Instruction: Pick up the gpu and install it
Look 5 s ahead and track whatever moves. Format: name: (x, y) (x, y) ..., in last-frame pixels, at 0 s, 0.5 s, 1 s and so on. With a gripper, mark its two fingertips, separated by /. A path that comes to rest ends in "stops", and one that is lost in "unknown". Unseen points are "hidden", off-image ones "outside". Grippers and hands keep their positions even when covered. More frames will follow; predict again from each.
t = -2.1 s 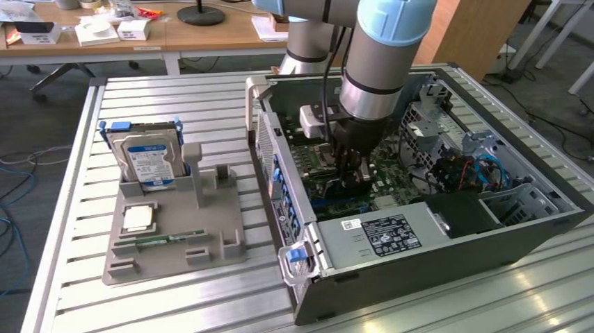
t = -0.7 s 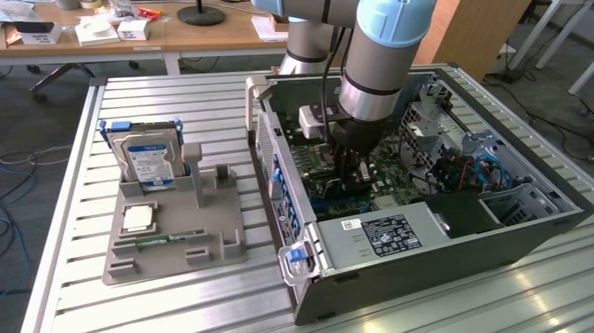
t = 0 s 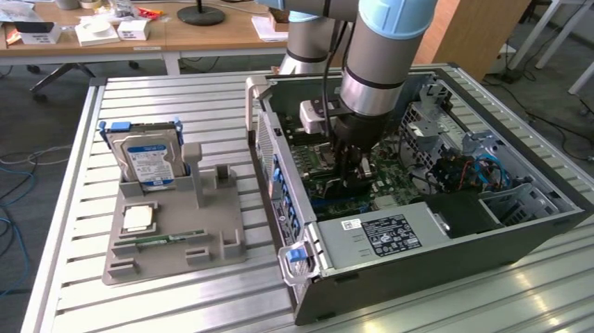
gripper: (339, 176)/(344, 189) (340, 170)/(346, 183) (343, 161)/(349, 175) (346, 152)/(352, 165) (348, 143)/(355, 157) (350, 138)/(357, 152) (350, 138)/(357, 152) (350, 138)/(357, 152) (350, 139)/(356, 151) (352, 143)/(354, 146) (353, 145)/(353, 145)

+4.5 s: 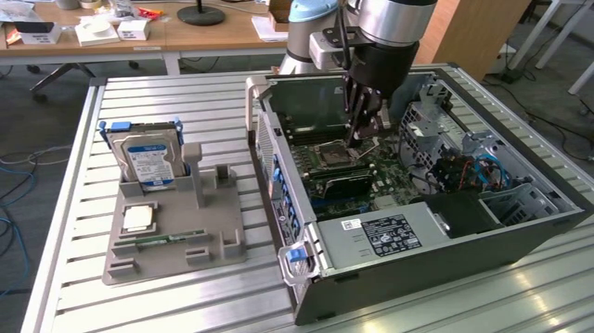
gripper: (352, 143)/(354, 146) (353, 145)/(353, 145) (352, 145)/(352, 145) (347, 146)/(347, 146) (346, 146)/(346, 146) (345, 148)/(345, 148) (344, 152)/(344, 152) (343, 155)/(343, 156) stops

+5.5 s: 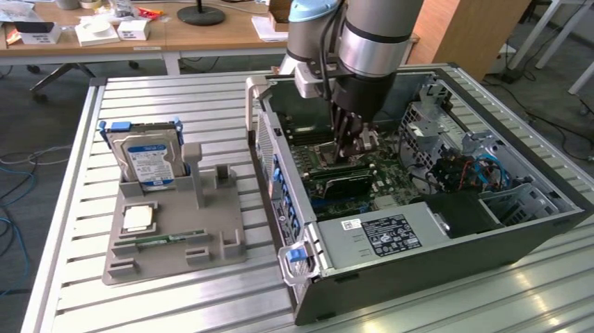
gripper: (340, 160)/(340, 160) (339, 163)/(339, 163) (338, 166)/(338, 166) (338, 168)/(338, 168) (337, 169)/(337, 169) (337, 169)/(337, 170) (337, 169)/(337, 169) (336, 172)/(336, 172) stops

